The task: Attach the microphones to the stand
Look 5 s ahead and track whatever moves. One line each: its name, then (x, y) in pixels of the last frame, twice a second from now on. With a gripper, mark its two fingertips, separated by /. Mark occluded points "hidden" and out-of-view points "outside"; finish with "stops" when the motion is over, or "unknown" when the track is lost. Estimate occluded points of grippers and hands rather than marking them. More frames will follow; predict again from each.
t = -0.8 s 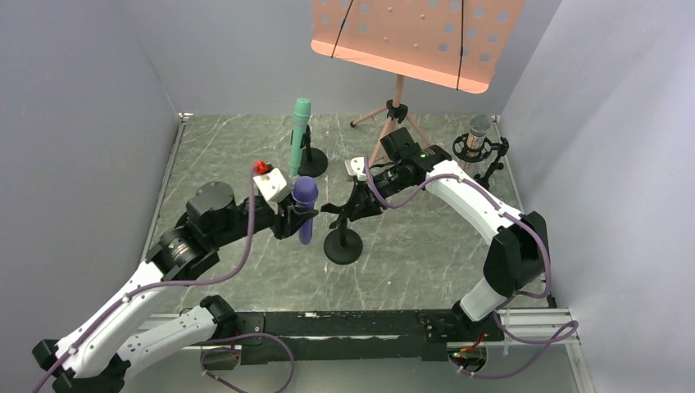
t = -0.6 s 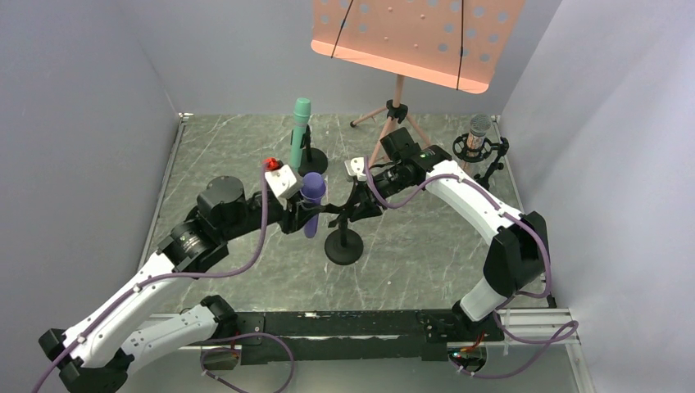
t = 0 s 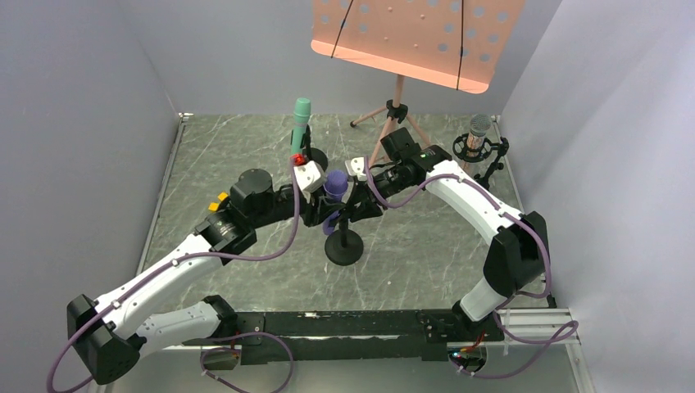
purple microphone: (333, 200) (335, 200) (335, 200) (334, 200) (333, 204) (333, 204) (333, 204) (316, 194) (258, 159) (243, 136) (240, 148)
black round-base microphone stand: (344, 237) (344, 237) (345, 237) (345, 237) (345, 237) (345, 237) (345, 236) (331, 228) (271, 196) (262, 179) (261, 181)
robot's left gripper: (339, 192)/(345, 203) (340, 192)/(346, 202) (339, 192)/(346, 202) (337, 189)/(348, 203) (314, 191)/(334, 217) (325, 210)/(341, 237) (331, 206)/(341, 223) (315, 201)/(323, 211) (242, 164)/(255, 167) (242, 148)/(255, 150) (221, 157)/(253, 159)
robot's right gripper: (349, 220)/(345, 208) (350, 219)/(347, 208) (350, 219)/(347, 208) (353, 233)/(343, 202) (369, 227)/(363, 192) (387, 233)/(386, 198) (389, 233)/(388, 199) (391, 236)/(390, 201) (393, 240)/(390, 206) (397, 236)/(397, 202) (407, 226)/(412, 194)

